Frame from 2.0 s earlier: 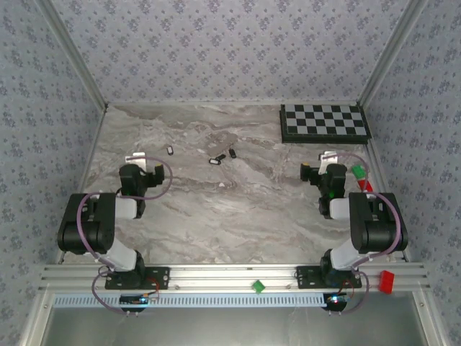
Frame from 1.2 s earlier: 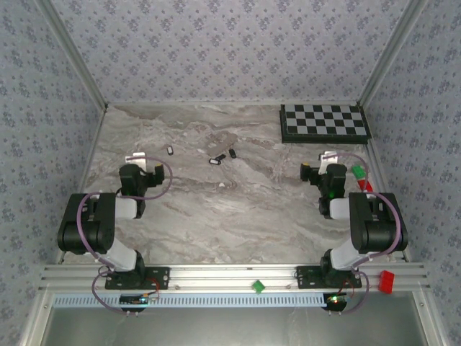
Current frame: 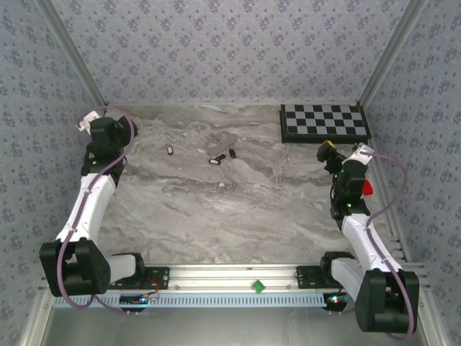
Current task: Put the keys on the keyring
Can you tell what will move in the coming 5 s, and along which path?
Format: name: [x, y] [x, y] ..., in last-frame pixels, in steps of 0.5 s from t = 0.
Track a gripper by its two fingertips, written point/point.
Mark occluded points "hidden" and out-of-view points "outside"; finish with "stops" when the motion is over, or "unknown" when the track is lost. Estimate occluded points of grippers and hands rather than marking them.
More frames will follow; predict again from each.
metal keyring plate with tagged keys: [222, 146] [222, 146] [222, 146] [221, 150] [215, 171] [210, 192] stops
robot's left gripper: [102, 140]/[123, 122] [163, 151]/[182, 143] [209, 139]/[219, 138] [214, 147]/[217, 147] [208, 174]/[211, 173] [202, 186]/[209, 185] [206, 176]/[212, 175] [206, 176]/[211, 176] [208, 175]/[213, 175] [209, 174]/[215, 174] [215, 174]/[220, 175]
robot's right gripper: [329, 143]/[351, 156] [279, 153]/[300, 157] [273, 162]/[296, 166] [272, 163]/[295, 167] [270, 164]/[293, 167] [265, 168]/[288, 170] stops

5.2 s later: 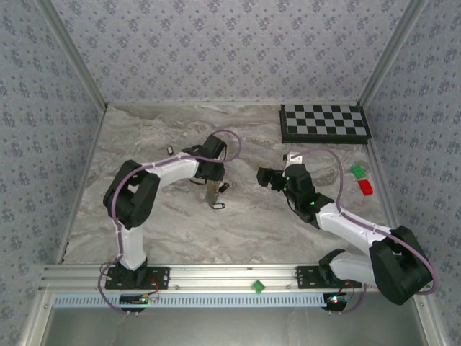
metal keyring plate with tagged keys: [212, 190] [214, 187] [215, 184] [224, 180] [229, 179] [227, 179] [231, 182] [234, 185] stops
robot's left gripper: [213, 173]/[218, 174] [213, 175]/[213, 175] [218, 163]/[218, 163] [227, 157]/[227, 157] [229, 159]/[229, 159] [221, 165]/[221, 165] [226, 167]/[226, 167] [231, 170]/[231, 170] [233, 170]/[233, 170] stops
robot's right gripper: [263, 169]/[286, 170] [263, 169]/[286, 170] [263, 169]/[286, 170] [260, 167]/[283, 167] [256, 166]/[279, 163] [245, 171]/[259, 164] [235, 172]/[247, 163] [235, 172]/[247, 162] [236, 173]/[248, 163] [245, 167]/[257, 159] [247, 172]/[250, 168]

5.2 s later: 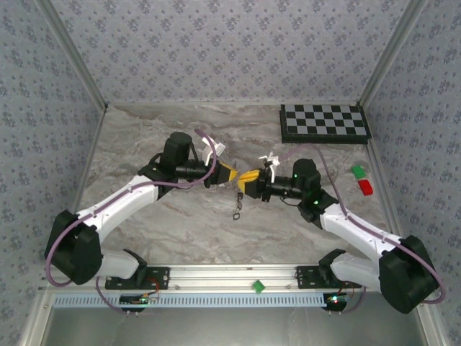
robot's left gripper: [236, 173]/[236, 173] [236, 172]/[236, 172] [236, 173]/[236, 173] [236, 173]/[236, 173] [236, 173]/[237, 174] [237, 173]/[237, 173] [236, 174]/[237, 174] [229, 162]/[233, 166] [229, 158]/[232, 161] [232, 156]/[235, 158] [238, 161]/[241, 163]
robot's right gripper: [239, 182]/[241, 178] [236, 180]/[238, 178] [239, 173]/[240, 171] [238, 173]/[238, 172] [239, 171]/[239, 171] [239, 170]/[240, 170] [238, 172]/[238, 172] [243, 168]/[243, 168] [244, 164]/[244, 164] stops

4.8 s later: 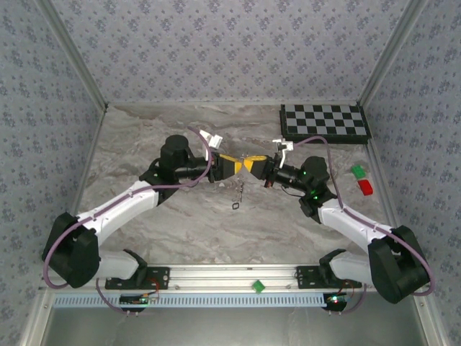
metal keyring plate with tagged keys: [241, 178] [243, 176] [245, 174] [242, 169] [241, 165] [240, 169] [238, 174] [235, 172] [239, 175] [240, 179] [240, 180]
robot's left gripper: [238, 162]/[241, 164] [239, 160]/[240, 161] [238, 157]/[238, 157] [233, 149]/[233, 149] [230, 145]/[230, 145] [232, 148]/[232, 148] [235, 163]/[235, 163] stops
robot's right gripper: [245, 161]/[245, 161] [245, 161]/[245, 161] [257, 160]/[260, 157] [258, 160]/[261, 157] [256, 162]/[259, 159] [251, 164]/[255, 161] [243, 169]/[248, 165] [232, 175]/[237, 170] [248, 163]/[253, 159] [243, 162]/[246, 159] [242, 161]/[242, 161]

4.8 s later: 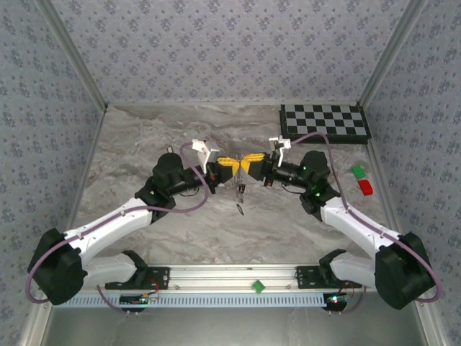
metal keyring plate with tagged keys: [239, 180] [242, 181] [244, 180] [243, 183] [243, 185] [244, 186] [245, 187] [246, 187] [245, 184] [244, 182] [244, 180]
robot's right gripper: [242, 161]/[243, 160] [242, 163]/[242, 163] [245, 163]/[245, 163] [244, 169]/[244, 169] [243, 170]/[243, 170] [244, 170]/[244, 170] [244, 170]/[244, 170] [244, 170]/[247, 163] [242, 180]/[248, 172] [240, 177]/[241, 176] [241, 179]/[242, 178]

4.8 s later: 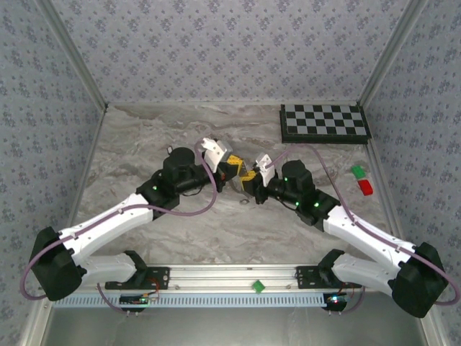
robot's left gripper: [241, 161]/[241, 161] [242, 160]/[242, 160] [239, 159]/[240, 159] [238, 161]/[238, 161] [243, 168]/[243, 168] [242, 168]/[242, 168] [243, 169]/[243, 169] [241, 165]/[245, 172] [230, 158]/[233, 163] [240, 165]/[242, 170] [244, 164]/[246, 168]
robot's right gripper: [240, 179]/[241, 178] [242, 178]/[243, 177] [241, 176]/[242, 175] [254, 167]/[257, 164] [249, 167]/[250, 165] [247, 169]/[248, 167] [245, 171]/[247, 169] [246, 171]/[246, 171] stops

